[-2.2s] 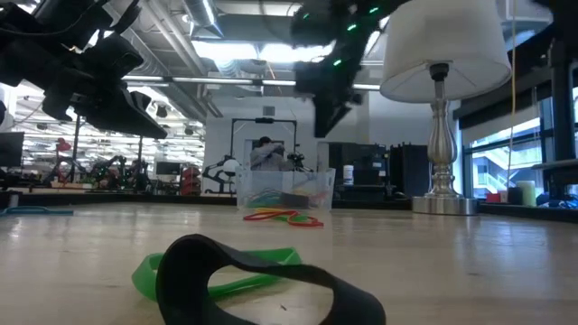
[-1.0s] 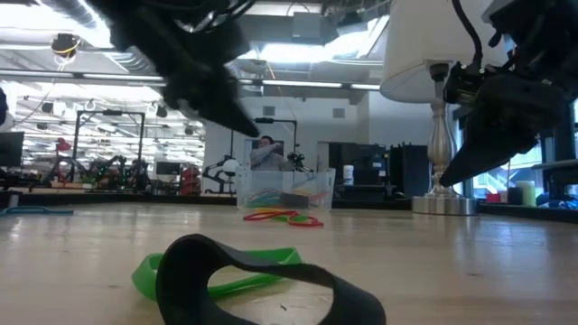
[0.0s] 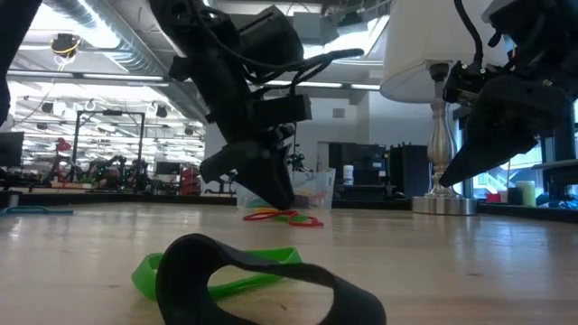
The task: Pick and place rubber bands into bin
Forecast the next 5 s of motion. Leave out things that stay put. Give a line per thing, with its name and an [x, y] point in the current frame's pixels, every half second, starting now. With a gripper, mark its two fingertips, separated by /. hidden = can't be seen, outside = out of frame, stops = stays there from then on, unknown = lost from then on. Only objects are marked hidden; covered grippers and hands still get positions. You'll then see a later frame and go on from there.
red rubber band: [283, 218] [282, 219] [286, 201] [279, 135] [275, 133] [272, 181] [271, 194] stops
robot's left gripper: [291, 204]/[287, 210] [289, 216]/[288, 217] [294, 184]/[294, 184] [287, 94]/[287, 94] [277, 98]/[277, 98] [277, 165]/[277, 165] [282, 190]/[282, 191] [276, 178]/[276, 181] [276, 143]/[277, 143] [221, 142]/[221, 142] [191, 139]/[191, 139]
robot's right gripper: [441, 184]/[441, 184] [441, 184]/[441, 184] [441, 184]/[441, 184] [441, 184]/[441, 184] [440, 183]/[440, 183] [439, 182]/[439, 183] [438, 182]/[438, 182] [439, 182]/[438, 182] [439, 182]/[438, 182] [410, 153]/[410, 154] [303, 141]/[303, 141]

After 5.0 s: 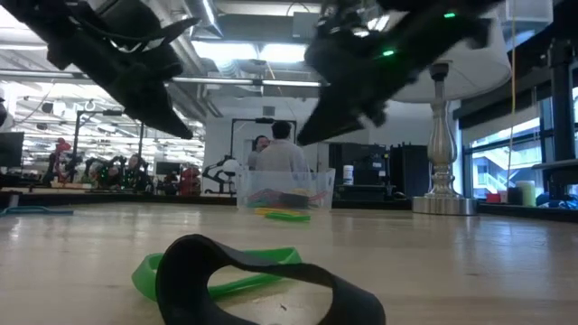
green rubber band: [287, 217] [287, 217] [282, 212] [283, 182] [287, 150] [292, 174] [293, 189] stops
robot's left gripper: [191, 139]/[191, 139] [183, 151]/[183, 150] [184, 149]/[184, 149] [184, 149]/[184, 149] [184, 149]/[184, 149] [184, 150]/[184, 150] [184, 150]/[184, 150] [184, 150]/[184, 150] [210, 134]/[210, 134] [275, 159]/[275, 159] [268, 207]/[272, 210]
robot's right gripper: [303, 141]/[303, 141] [281, 196]/[290, 195] [287, 230]/[294, 228] [288, 170]/[288, 170] [285, 127]/[285, 127] [291, 173]/[292, 173] [289, 177]/[296, 176] [301, 169]/[308, 168] [342, 129]/[344, 131] [407, 165]/[407, 165] [407, 165]/[407, 166]

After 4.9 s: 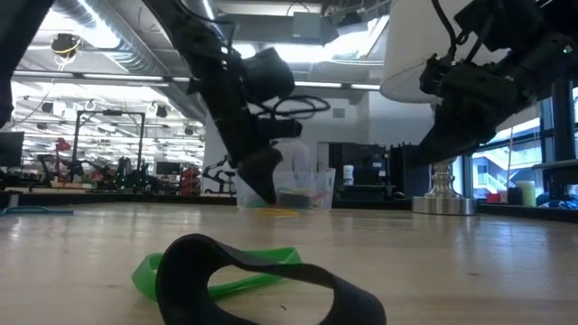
yellow rubber band: [276, 212] [276, 212] [272, 193] [274, 180] [277, 173] [280, 190] [280, 194] stops
robot's left gripper: [270, 201]/[273, 204] [265, 215]/[266, 216] [267, 172]/[267, 172] [282, 110]/[282, 110] [278, 166]/[278, 166] [276, 186]/[279, 188] [256, 140]/[258, 141] [205, 151]/[205, 151] [175, 159]/[175, 159] [179, 151]/[179, 151] [179, 153]/[179, 153]
robot's right gripper: [407, 166]/[407, 166] [406, 164]/[406, 165] [407, 165]/[407, 165] [406, 164]/[406, 165] [406, 164]/[406, 165] [406, 164]/[406, 165] [406, 165]/[407, 165] [412, 171]/[412, 171] [466, 154]/[466, 154] outside outside

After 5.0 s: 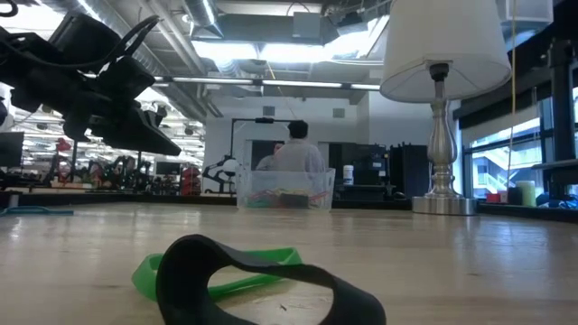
blue rubber band: hidden hidden hidden hidden hidden [283, 169] [286, 179] [289, 190] stops
robot's left gripper: [179, 153]/[179, 153] [179, 153]/[179, 153] [178, 156]/[178, 156] [181, 152]/[181, 152] [181, 152]/[180, 152] [181, 152]/[180, 152] [180, 152]/[180, 152] [180, 152]/[180, 152] [181, 149]/[181, 149] [220, 131]/[220, 131] [259, 115]/[257, 115]
robot's right gripper: outside outside outside [522, 174]/[522, 174] [306, 92]/[306, 92] [273, 153]/[273, 153] [287, 181]/[291, 180] [294, 161]/[302, 160] [316, 120]/[319, 121] [412, 141]/[412, 143] [430, 161]/[429, 162]

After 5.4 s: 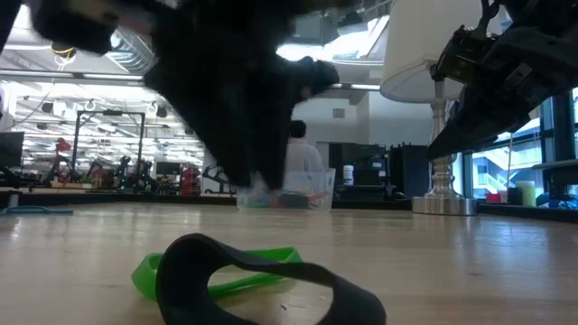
green rubber band: [217, 273] [217, 273] [217, 273] [221, 264] [223, 255] [221, 269] [221, 269] [220, 272] [234, 267] stops
robot's left gripper: [272, 179]/[248, 181] [287, 212]/[252, 214] [321, 242]/[291, 247] [264, 286]/[262, 287] [254, 201]/[254, 201] [279, 184]/[279, 184] [294, 181]/[269, 186] [290, 240]/[271, 247] [274, 207]/[274, 207] [315, 97]/[314, 97] [293, 155]/[288, 155]
robot's right gripper: [428, 155]/[428, 156] [428, 154]/[427, 156] [428, 154]/[427, 156] [459, 149]/[457, 151] [478, 142]/[476, 145] [478, 144]/[476, 146] [478, 144]/[476, 146] [478, 143]/[476, 146] [478, 143]/[476, 146] [478, 144]/[476, 146] [480, 149]/[477, 151]

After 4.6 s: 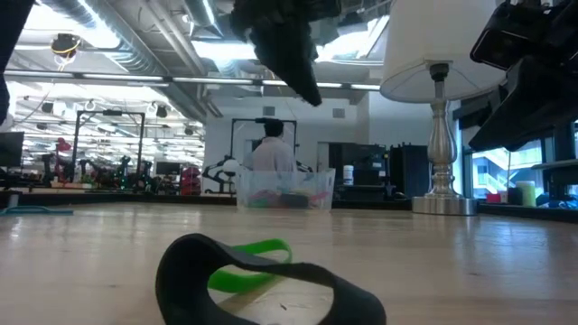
green rubber band: [238, 265] [238, 265] [257, 222] [291, 150] [307, 118] [299, 145] [290, 173] [285, 190] stops
robot's left gripper: [314, 102]/[314, 102] [297, 162]/[284, 164] [290, 261]/[259, 280] [297, 162]/[297, 162] [301, 114]/[301, 114] [283, 163]/[283, 163] [276, 168]/[282, 168] [268, 127]/[269, 126] [207, 139]/[207, 139] [186, 171]/[186, 171] [181, 177]/[181, 177]
robot's right gripper: [479, 144]/[476, 147] [480, 149]/[477, 151] [479, 147]/[477, 149] [479, 146]/[476, 149] [478, 146]/[475, 148] [473, 146]/[471, 148] [474, 157]/[472, 158] [477, 180]/[475, 181] [441, 151]/[439, 153] [321, 121]/[320, 122] [266, 128]/[257, 141]

